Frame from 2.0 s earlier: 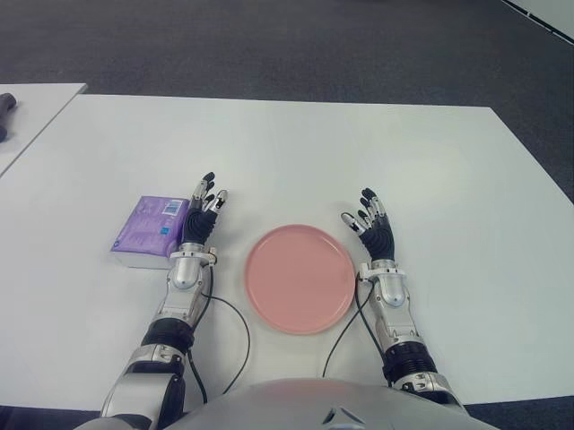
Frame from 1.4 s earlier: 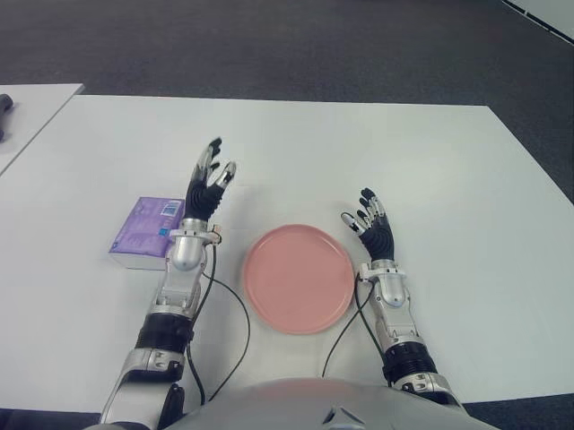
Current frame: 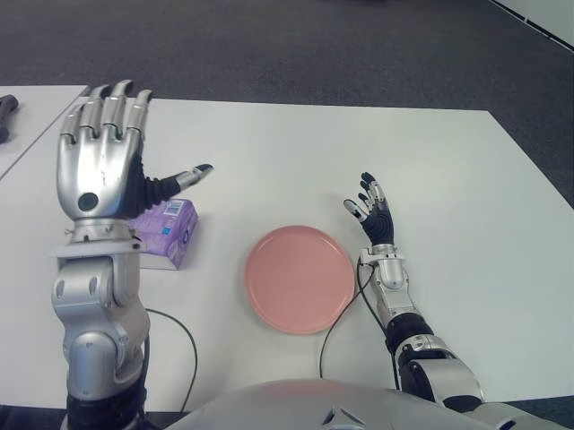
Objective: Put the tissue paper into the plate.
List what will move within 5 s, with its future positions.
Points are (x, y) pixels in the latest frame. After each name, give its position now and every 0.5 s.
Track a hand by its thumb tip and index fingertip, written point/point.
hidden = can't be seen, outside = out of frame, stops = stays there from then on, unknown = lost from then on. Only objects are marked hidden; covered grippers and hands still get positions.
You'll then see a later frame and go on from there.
left robot hand: (211, 168)/(149, 93) (189, 219)/(139, 171) (189, 228)/(138, 187) (196, 231)/(150, 196) (201, 228)/(157, 196) (203, 225)/(159, 193) (192, 220)/(148, 188) (183, 213)/(135, 181) (180, 215)/(135, 183) (181, 216)/(135, 185) (187, 219)/(141, 188)

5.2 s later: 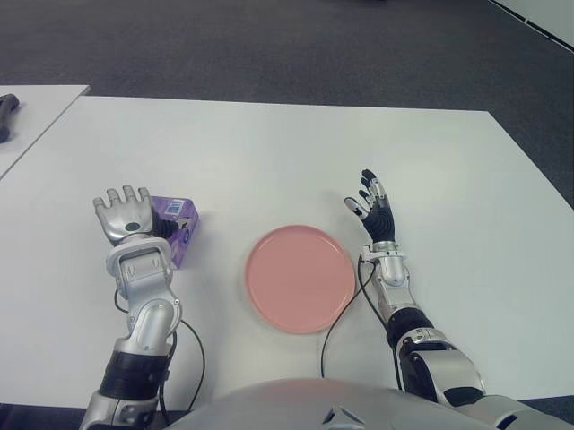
purple tissue pack: (154, 232) (154, 232) (155, 231) (155, 228) (154, 225) (154, 221) (153, 220) (154, 219) (155, 218) stops
left robot hand: (189, 220)/(143, 189) (195, 227)/(154, 195) (197, 232)/(157, 202) (196, 230)/(155, 202) (197, 225)/(155, 198) (197, 222)/(156, 196) (197, 221)/(156, 195) (196, 223)/(159, 194) (194, 223)/(162, 193) (189, 218)/(161, 189) (189, 215)/(159, 187)

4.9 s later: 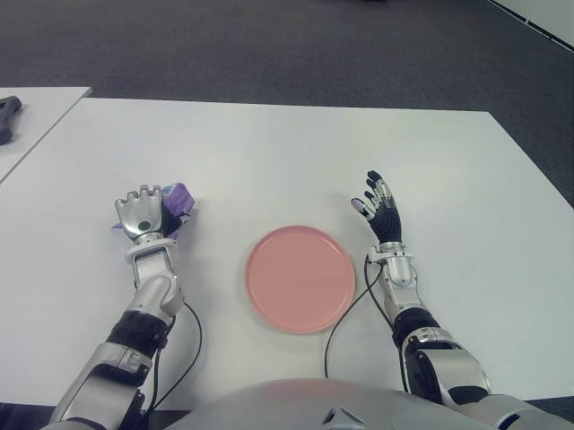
purple tissue pack: (156, 215) (158, 213) (173, 209) (204, 190) (239, 168) (278, 185) (320, 237) (306, 258) (305, 260) (304, 258) (300, 254)
left robot hand: (188, 216)/(159, 187) (190, 212)/(160, 184) (203, 210)/(173, 179) (234, 198)/(205, 158) (269, 183)/(240, 135) (304, 206)/(284, 153) (337, 266)/(336, 212) (314, 284)/(328, 236) (311, 284)/(330, 239) (307, 279)/(331, 239) (308, 278)/(326, 234)
right robot hand: (352, 201)/(370, 173) (367, 210)/(391, 176) (383, 220)/(400, 183) stops

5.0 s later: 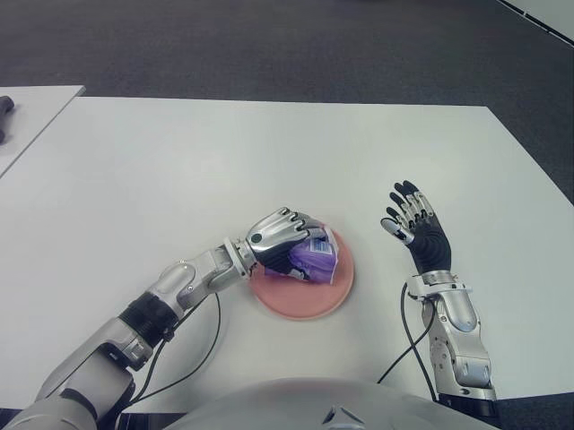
left robot hand: (308, 278)/(326, 234) (309, 280)/(326, 230) (311, 283)/(327, 226) (311, 281)/(326, 219) (304, 260)/(319, 198) (297, 242)/(312, 172) (286, 220)/(296, 142) (260, 175)/(251, 99) (221, 137)/(194, 91) (203, 146)/(175, 124) (216, 170)/(191, 150)

